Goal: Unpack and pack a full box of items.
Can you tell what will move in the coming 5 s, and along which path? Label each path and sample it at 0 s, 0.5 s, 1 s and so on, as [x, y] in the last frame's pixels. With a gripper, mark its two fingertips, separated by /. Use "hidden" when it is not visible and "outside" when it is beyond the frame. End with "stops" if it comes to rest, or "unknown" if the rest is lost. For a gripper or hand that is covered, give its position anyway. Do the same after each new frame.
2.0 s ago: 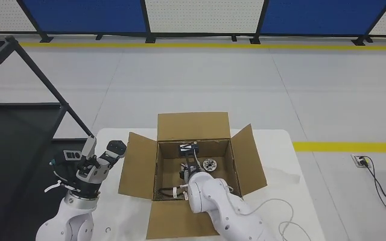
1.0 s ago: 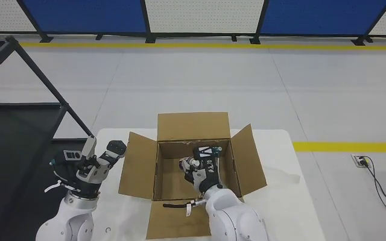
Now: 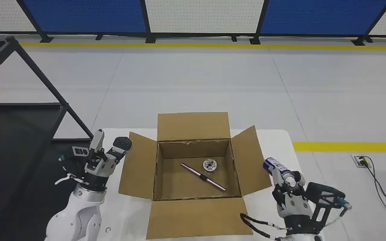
blue spray can: [279, 171] [300, 179] [306, 183] [305, 196] [298, 197] [292, 197] [285, 197] hidden hidden hidden [285, 197]
robot's right gripper: [276, 168]/[287, 170] [300, 175]/[310, 179] [303, 179]/[315, 183] [300, 190]/[312, 193] [287, 193]/[299, 194] [282, 192]/[293, 194] [276, 190]/[303, 194] [287, 172]/[335, 180] [242, 165]/[290, 156] [237, 167]/[285, 156] [169, 173]/[205, 146]

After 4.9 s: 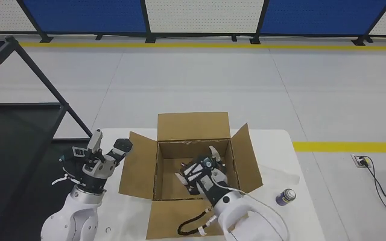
silver cylindrical metal part: hidden hidden hidden hidden hidden hidden [209, 163] [207, 164] [209, 163] [218, 160] [224, 158]
robot's right gripper: [174, 176]/[213, 148] [178, 169]/[210, 151] [182, 168]/[214, 153] [191, 169]/[221, 157] [194, 170]/[221, 160] [201, 167]/[214, 162] [201, 164]/[215, 159] [199, 165]/[214, 159] [199, 165]/[214, 159] [201, 162]/[217, 153] [215, 162]/[232, 153]

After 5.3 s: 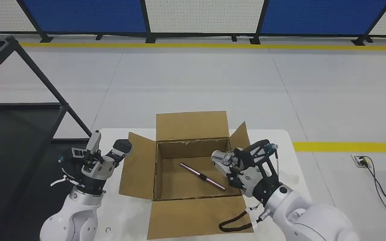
silver cylindrical metal part: [224, 158] [284, 184] [312, 202] [293, 208] [276, 208] [269, 208] [268, 208] stops
robot's right gripper: [215, 162]/[232, 153] [278, 167]/[295, 162] [301, 212]/[318, 208] [277, 212]/[295, 208] [264, 209]/[281, 205] [263, 208]/[280, 204] [259, 209]/[275, 204] [259, 207]/[274, 203] [254, 209]/[281, 202] [259, 209]/[299, 203] [269, 200]/[311, 192]

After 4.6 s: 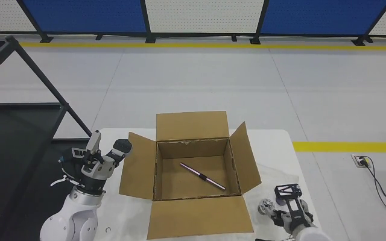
robot's left gripper: [128, 142]/[95, 132] [128, 142]/[95, 132] [128, 142]/[95, 132] [111, 133]/[77, 121] [110, 145]/[71, 133] [110, 145]/[71, 133] [114, 148]/[74, 134] [114, 148]/[75, 134] [115, 147]/[76, 133] [113, 148]/[73, 135] [111, 149]/[70, 136]
robot's right gripper: [263, 210]/[304, 205] [264, 198]/[304, 187] [260, 201]/[299, 186] [212, 191]/[250, 156] [180, 179]/[213, 145] [181, 177]/[213, 144] [173, 177]/[195, 146] [186, 183]/[204, 156] [193, 185]/[204, 167] [196, 183]/[205, 171] [198, 182]/[203, 175]

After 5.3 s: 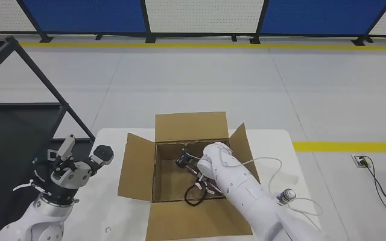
metal rod with black band: [201, 178] [197, 168] [189, 166] [191, 155] [190, 153] [212, 149] [264, 160] [303, 178] [315, 204] [315, 216] [311, 221]
robot's left gripper: [111, 149]/[69, 136] [116, 148]/[76, 135] [122, 147]/[86, 133] [124, 148]/[89, 133] [128, 149]/[96, 133] [138, 151]/[111, 133] [142, 149]/[115, 131] stops
robot's right gripper: [200, 178]/[201, 178] [194, 168]/[195, 167] [191, 169]/[192, 168] [191, 158]/[192, 157] [191, 156]/[192, 155] [205, 150]/[205, 149] [260, 157]/[260, 157] [306, 185]/[307, 185] [315, 206]/[316, 206] [313, 209]/[314, 209] [307, 224]/[308, 224]

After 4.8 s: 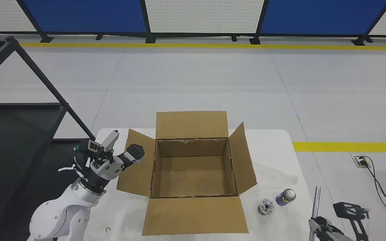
metal rod with black band: [314, 222] [308, 221] [302, 220] stops
robot's right gripper: [312, 221]/[313, 221] [303, 222]/[304, 222] [301, 217]/[302, 217] [299, 217]/[302, 218] [288, 213]/[317, 222] [293, 202]/[331, 215] [294, 197]/[327, 206] [294, 197]/[327, 206] [292, 193]/[323, 200] [310, 190]/[332, 192] [309, 191]/[333, 192]

